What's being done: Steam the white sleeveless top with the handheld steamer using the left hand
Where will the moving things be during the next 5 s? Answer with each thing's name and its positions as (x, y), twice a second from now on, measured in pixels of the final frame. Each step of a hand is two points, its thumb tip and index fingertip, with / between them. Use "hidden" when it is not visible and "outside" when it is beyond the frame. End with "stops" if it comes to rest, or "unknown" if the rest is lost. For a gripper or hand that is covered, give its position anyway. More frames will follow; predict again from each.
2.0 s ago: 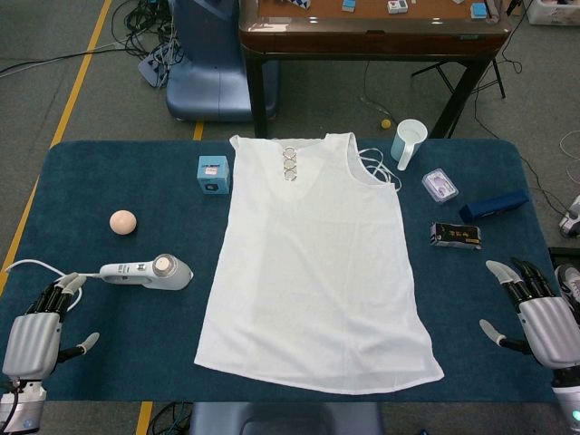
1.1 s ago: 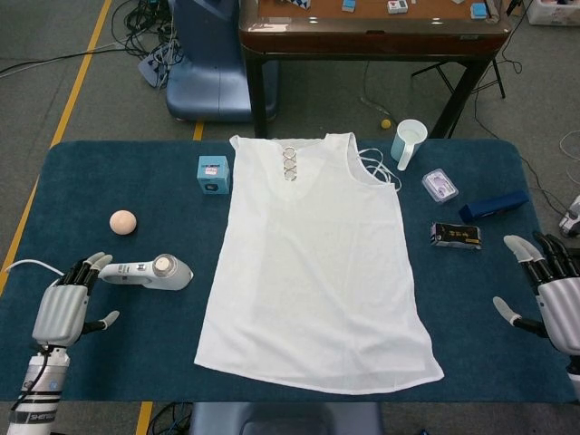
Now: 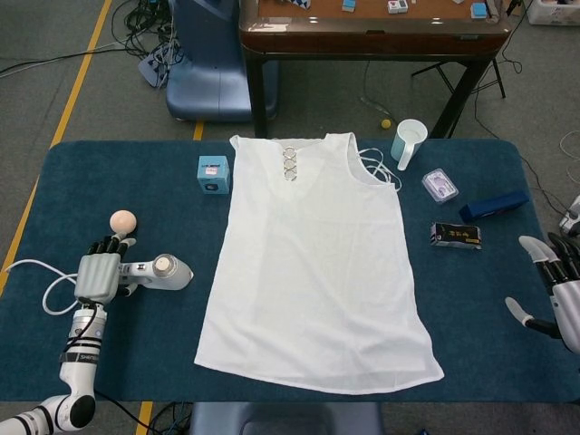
white handheld steamer: (150, 273) (150, 272) (151, 272) (157, 273) (161, 268) (164, 266) (187, 269) (226, 278) (246, 281) (257, 281) (260, 284)
left robot hand: (137, 284)/(135, 240) (134, 280)/(134, 248) (135, 277)/(135, 254) (140, 276)/(140, 257) (141, 274)/(140, 255) (145, 273)/(145, 254) (166, 275)/(166, 255) (205, 282)/(208, 260) (228, 283)/(231, 262) (240, 282)/(244, 261) (243, 285)/(248, 264)
right robot hand: (506, 298)/(519, 237) (510, 300)/(525, 239) (510, 301)/(526, 240) (509, 302)/(524, 241) (496, 306)/(506, 246) (466, 317)/(463, 259) (438, 327)/(426, 273) (399, 329)/(368, 296) (373, 330)/(348, 298) (357, 336)/(335, 304) (356, 335)/(332, 310)

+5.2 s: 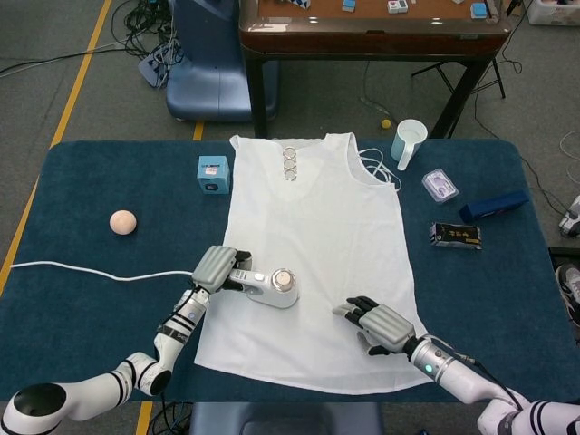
white handheld steamer: (260, 285) (259, 283) (256, 268) (265, 277) (272, 287) (250, 279) (231, 280) (235, 298) (235, 309) (218, 300) (193, 283)
left robot hand: (244, 287)/(248, 266) (243, 284)/(247, 264) (241, 270)/(244, 251) (250, 278)/(254, 259) (255, 287)/(261, 268) (234, 279)/(239, 260) (215, 281)/(219, 262) (218, 300)/(223, 280) (215, 311)/(222, 291) (198, 299)/(205, 281) (175, 284)/(178, 264)
right robot hand: (358, 334)/(333, 311) (359, 335)/(333, 313) (360, 335)/(333, 314) (360, 337)/(334, 315) (361, 339)/(334, 318) stops

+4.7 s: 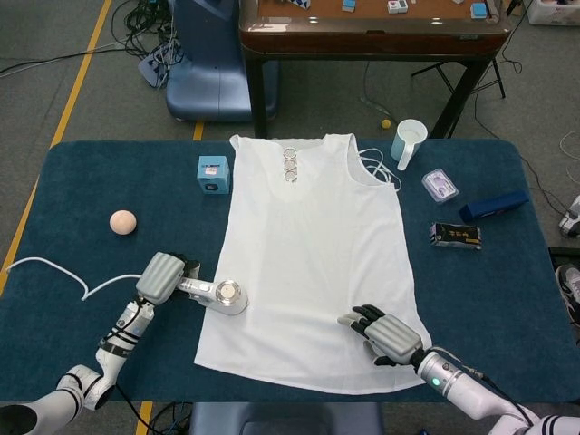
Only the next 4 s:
white handheld steamer: (210, 294) (182, 276) (162, 270) (152, 270) (151, 276) (143, 280) (133, 283) stops
left robot hand: (190, 292)/(197, 274) (164, 278)/(166, 258) (141, 274)/(142, 253) (133, 274)/(133, 254) (131, 282)/(137, 254) (121, 286)/(122, 240) (112, 291)/(107, 235) (110, 293)/(99, 244) (111, 300)/(92, 241)
right robot hand: (365, 343)/(338, 320) (362, 342)/(338, 310) (374, 333)/(352, 275) (392, 315)/(378, 253) (397, 314)/(384, 252) (399, 313)/(388, 250) (401, 313)/(391, 248) (409, 312)/(400, 248) (430, 305)/(423, 245)

